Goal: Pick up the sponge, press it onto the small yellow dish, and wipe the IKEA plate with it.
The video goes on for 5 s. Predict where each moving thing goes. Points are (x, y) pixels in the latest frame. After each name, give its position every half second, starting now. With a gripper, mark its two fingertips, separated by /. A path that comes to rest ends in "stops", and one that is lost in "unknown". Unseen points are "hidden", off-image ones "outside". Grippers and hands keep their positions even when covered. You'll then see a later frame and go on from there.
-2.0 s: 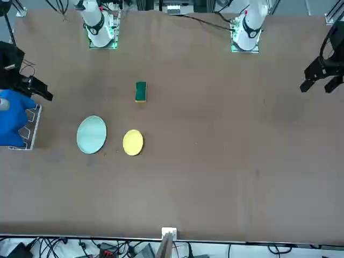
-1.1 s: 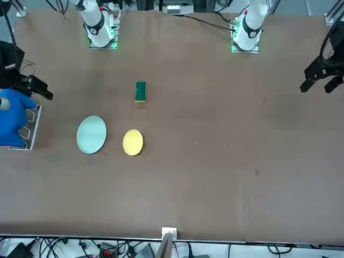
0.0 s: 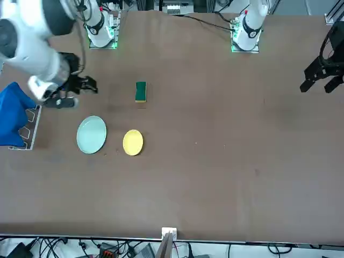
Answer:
left gripper: (96, 92)/(77, 92) (123, 90)/(105, 90) (136, 92)/(120, 92) (144, 94)/(129, 94) (147, 95)/(132, 94) (148, 94)/(133, 93) (148, 93)/(133, 92) stops

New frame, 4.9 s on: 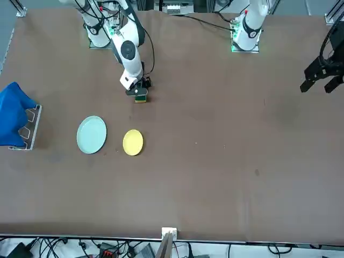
green and yellow sponge: (141, 92) (141, 92) (141, 92) (140, 94) (136, 99) (131, 107) (127, 115) (127, 124) (128, 130) (130, 133) (131, 135)
left gripper: (148, 91)/(135, 91) (147, 91)/(136, 91) (145, 91)/(137, 91) (144, 93)/(136, 92) (141, 98)/(133, 97) (136, 105)/(128, 105) (131, 113)/(123, 113) (131, 122)/(123, 122) (132, 128)/(124, 128) (134, 132)/(126, 132) (135, 134)/(127, 134)

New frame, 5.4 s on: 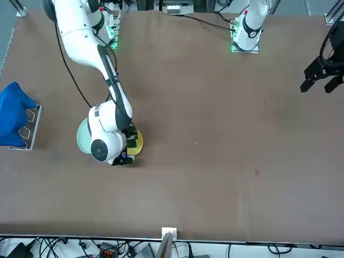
green and yellow sponge: (132, 137) (132, 138) (132, 139) (133, 140) (133, 140) (133, 140) (133, 140) (133, 140) (133, 140) (134, 142) (127, 145)
left gripper: (135, 136)/(127, 136) (136, 137)/(128, 137) (136, 138)/(128, 138) (137, 139)/(128, 139) (137, 139)/(128, 139) (137, 139)/(128, 139) (137, 139)/(129, 139) (137, 139)/(129, 139) (137, 139)/(129, 139) (138, 141)/(130, 141) (131, 142)/(122, 142)

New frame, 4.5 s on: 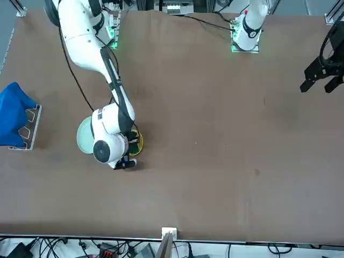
green and yellow sponge: (134, 142) (127, 145) (111, 142) (103, 137) (98, 128) (94, 126) (91, 126) (89, 126) (85, 128) (84, 134) (84, 139)
left gripper: (138, 141)/(130, 141) (131, 142)/(122, 142) (114, 140)/(106, 140) (107, 134)/(99, 134) (103, 126)/(95, 126) (98, 124)/(90, 124) (95, 124)/(87, 124) (92, 125)/(84, 125) (89, 127)/(81, 127) (88, 133)/(80, 133) (87, 138)/(79, 138)

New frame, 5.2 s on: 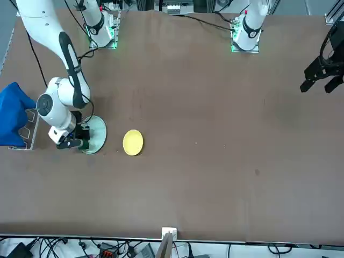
green and yellow sponge: (84, 140) (94, 142) (100, 141) (101, 139) (101, 134) (99, 129) (94, 126) (88, 128) (85, 133) (87, 140) (92, 137)
left gripper: (88, 139)/(80, 139) (98, 140)/(90, 140) (104, 140)/(96, 140) (104, 137)/(96, 137) (105, 133)/(97, 133) (103, 128)/(95, 128) (98, 125)/(90, 125) (91, 126)/(83, 126) (89, 132)/(80, 132) (91, 138)/(83, 139) (96, 135)/(88, 136)

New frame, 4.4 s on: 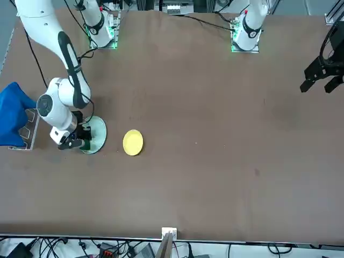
green and yellow sponge: (85, 140) (91, 138) (96, 135) (99, 132) (91, 130) (87, 132) (84, 135) (83, 137) (83, 136) (83, 136) (86, 133)
left gripper: (90, 139)/(82, 139) (95, 136)/(87, 136) (100, 133)/(91, 134) (103, 130)/(95, 131) (95, 128)/(87, 129) (91, 131)/(83, 132) (89, 134)/(81, 134) (88, 135)/(79, 135) (88, 134)/(79, 134) (88, 134)/(79, 134) (91, 131)/(82, 131)

